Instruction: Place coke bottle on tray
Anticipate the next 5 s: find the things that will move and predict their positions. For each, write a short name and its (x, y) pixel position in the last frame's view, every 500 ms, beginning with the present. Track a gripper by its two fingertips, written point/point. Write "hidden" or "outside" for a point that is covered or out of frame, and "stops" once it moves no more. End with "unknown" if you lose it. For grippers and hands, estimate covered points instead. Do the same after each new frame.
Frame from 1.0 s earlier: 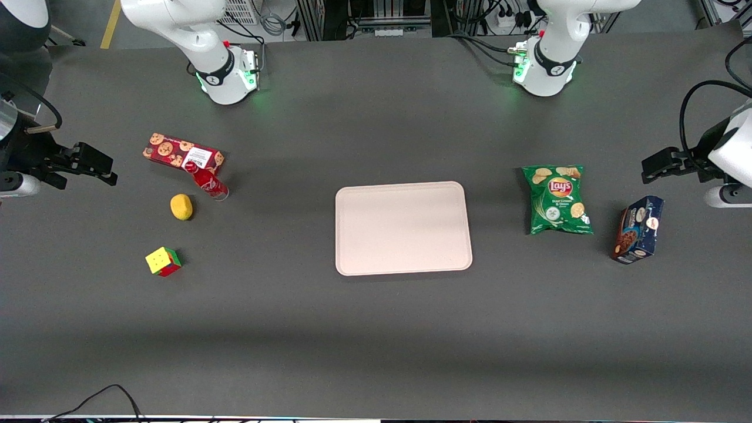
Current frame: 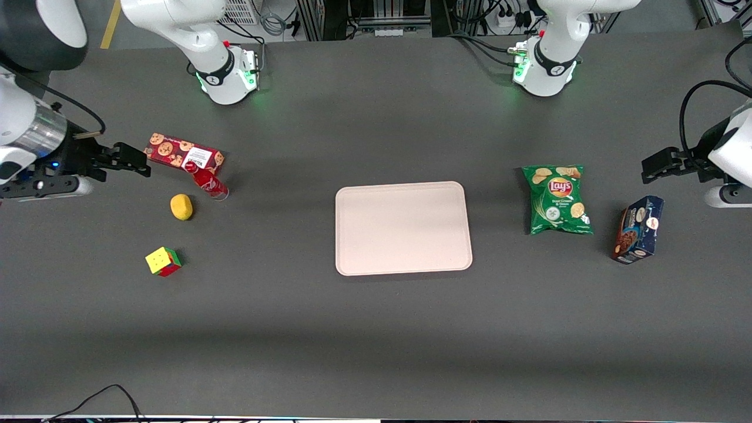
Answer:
red coke bottle: (208, 182) (208, 182) (208, 182) (208, 182) (208, 182) (208, 182) (208, 182) (200, 182) (170, 170) (189, 172) (306, 191)
gripper: (108, 178)/(149, 174) (152, 165)/(188, 161) (174, 170)/(207, 165) (175, 175)/(207, 169) (178, 175)/(210, 168) (182, 174)/(210, 168) (192, 174)/(203, 171) (181, 172)/(193, 169) (145, 157)/(159, 153) (151, 153)/(168, 149) (288, 174)/(304, 173)

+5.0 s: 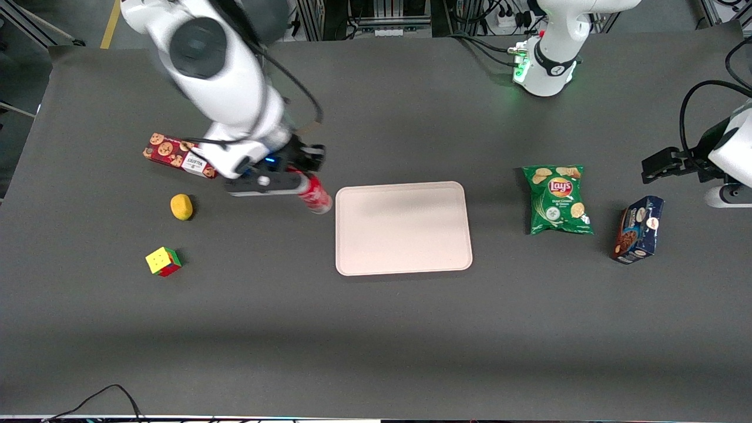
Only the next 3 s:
red coke bottle: (310, 192) (354, 219) (360, 226) stops
gripper: (291, 174)/(307, 174) (348, 207)/(362, 208) (354, 224)/(367, 225) (354, 224)/(367, 225) (342, 225)/(377, 228) (276, 221)/(317, 223) (176, 194)/(219, 192)

